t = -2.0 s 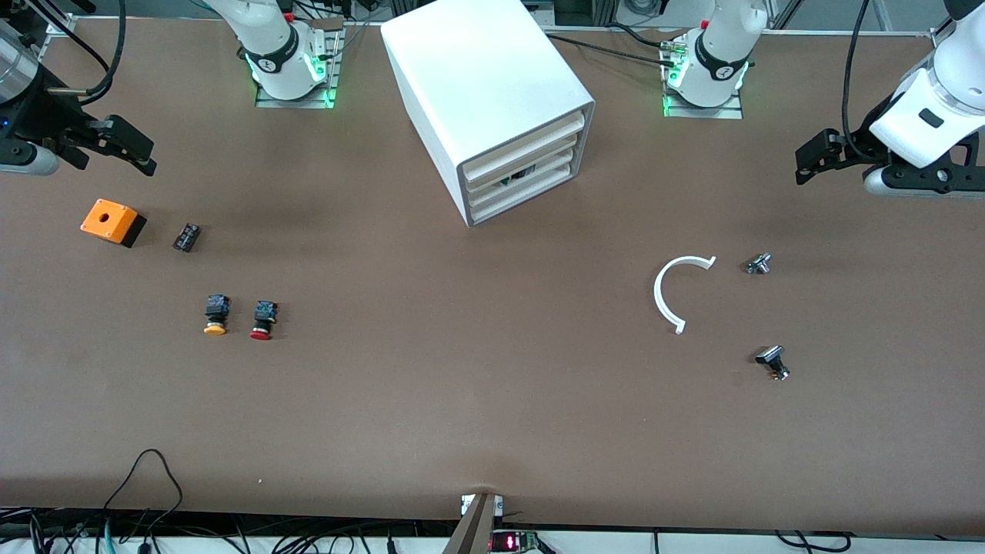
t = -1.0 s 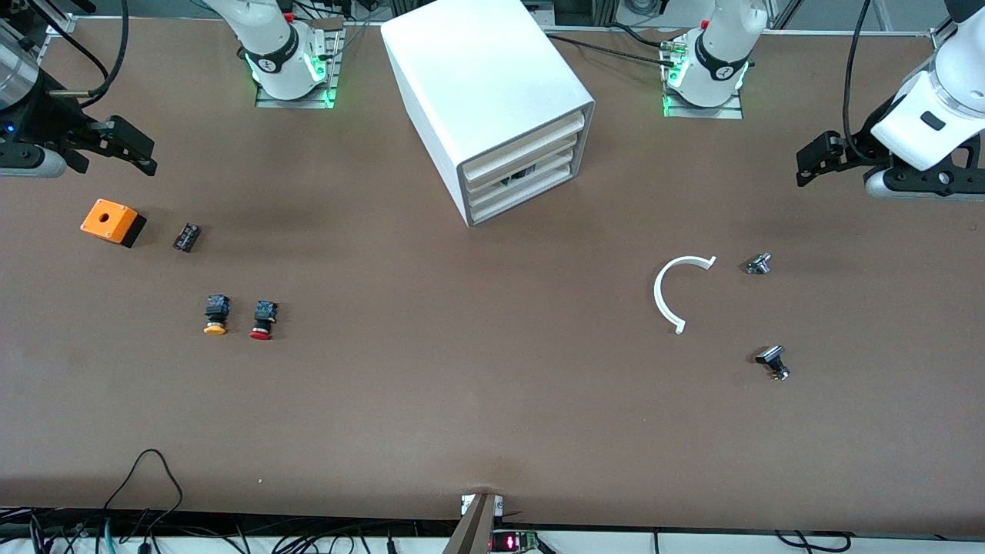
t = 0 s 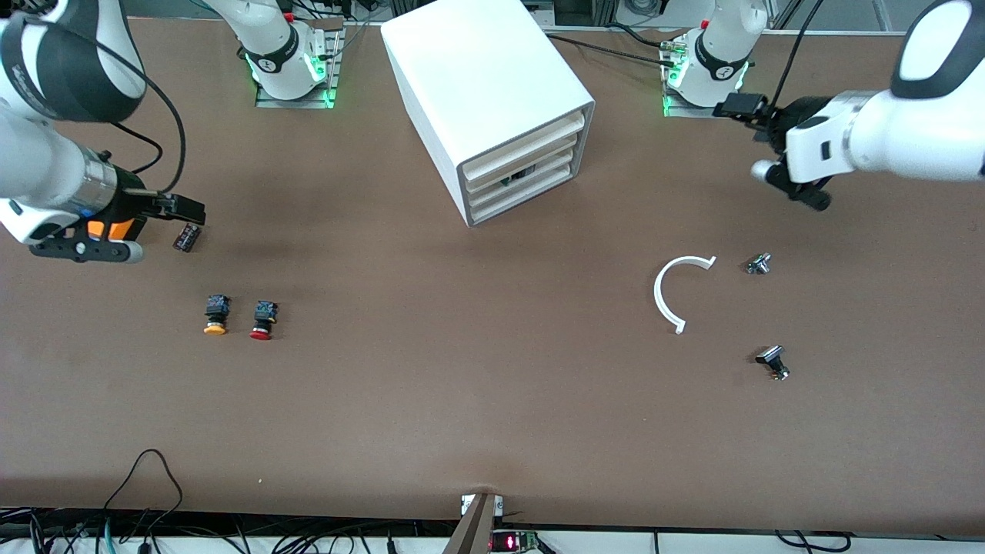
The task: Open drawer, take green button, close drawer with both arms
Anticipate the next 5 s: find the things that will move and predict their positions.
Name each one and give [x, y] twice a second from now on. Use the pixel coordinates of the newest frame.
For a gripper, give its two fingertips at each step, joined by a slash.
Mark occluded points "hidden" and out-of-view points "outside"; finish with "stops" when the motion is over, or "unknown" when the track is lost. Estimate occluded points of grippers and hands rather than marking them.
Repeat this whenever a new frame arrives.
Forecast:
green push button: [517, 175] [517, 175] [517, 175] [517, 175] [517, 175] [517, 175] [518, 179] [529, 197] [544, 221] [554, 239] [553, 239]
white drawer: [503, 149] [503, 149] [503, 149] [503, 149] [503, 149] [503, 149] [505, 154] [515, 171] [528, 192] [537, 208] [537, 208]
robot's left gripper: [717, 110]/[755, 132] [624, 167]/[646, 196] [580, 187]/[590, 213] [557, 174]/[563, 192] [548, 165]/[552, 180] [544, 157]/[544, 170] [544, 163]/[544, 166] [559, 194]/[559, 196] [578, 220]/[579, 223] [598, 229]/[605, 244] [644, 225]/[667, 244]
robot's right gripper: [146, 214]/[199, 219] [178, 238]/[226, 244] [204, 249]/[252, 256] [234, 252]/[281, 261] [263, 249]/[310, 263] [293, 256]/[337, 274] [317, 267]/[359, 291] [367, 265]/[405, 294] [446, 245]/[482, 275] [497, 226]/[525, 260] [533, 213]/[556, 246]

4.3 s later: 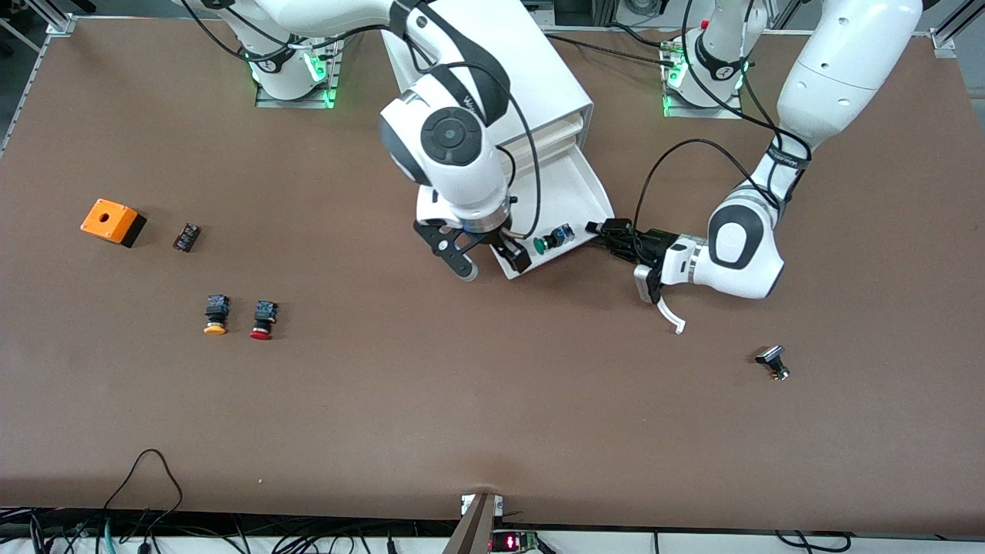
green push button: [554, 239] [553, 239] [552, 240] [551, 240] hidden hidden [385, 312] [343, 326] [303, 335] [300, 327] [297, 320]
white drawer: [537, 208] [537, 208] [537, 208] [537, 208] [537, 208] [537, 208] [537, 208] [537, 208] [533, 201] [525, 187] [517, 173]
robot's left gripper: [587, 227]/[591, 237] [632, 226]/[649, 247] [678, 220]/[716, 236] [720, 229]/[775, 242] [727, 254]/[781, 263] [709, 266]/[761, 265] [659, 295]/[703, 286] [586, 284]/[622, 269] [568, 282]/[602, 266] [547, 261]/[581, 248] [527, 236]/[563, 227]
robot's right gripper: [485, 234]/[516, 265] [525, 214]/[548, 248] [545, 214]/[567, 246] [548, 218]/[570, 247] [556, 228]/[565, 239] [536, 232]/[546, 244] [443, 268]/[459, 276] [321, 314]/[338, 314] [292, 322]/[306, 320] [282, 309]/[297, 308] [263, 314]/[298, 312]

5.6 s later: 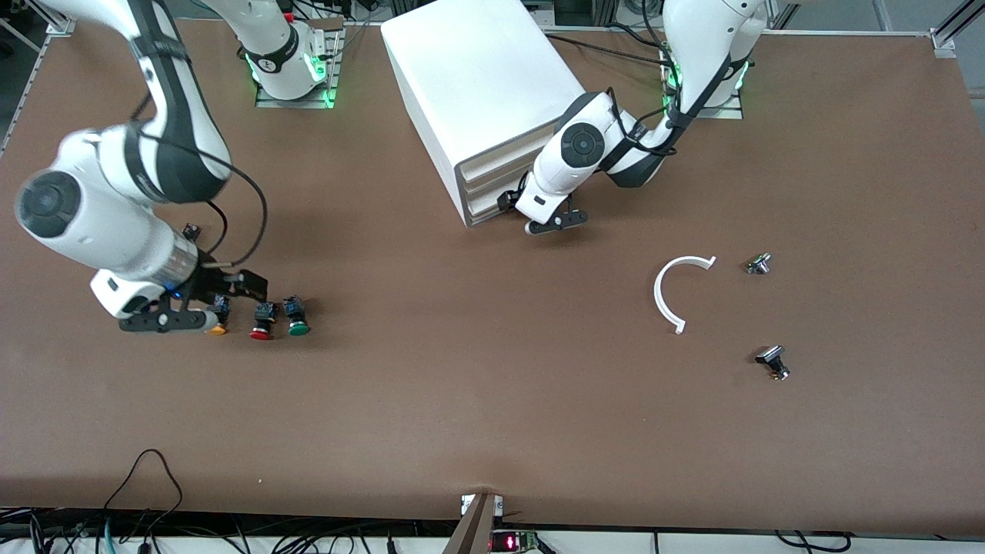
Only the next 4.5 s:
robot's left gripper: [507, 208]/[543, 200] [502, 201]/[538, 194] [502, 201]/[537, 194] [529, 234]/[565, 222] [621, 243]/[667, 235] [659, 226]/[712, 219] [732, 206]/[793, 208] [804, 203]/[867, 204] [797, 198]/[858, 201] [795, 198]/[857, 202]
robot's right gripper: [215, 302]/[263, 301] [164, 257]/[219, 256] [115, 218]/[174, 219] [93, 195]/[154, 197] [104, 183]/[164, 190] [95, 181]/[155, 189] [92, 179]/[152, 187] [84, 179]/[144, 187] stops

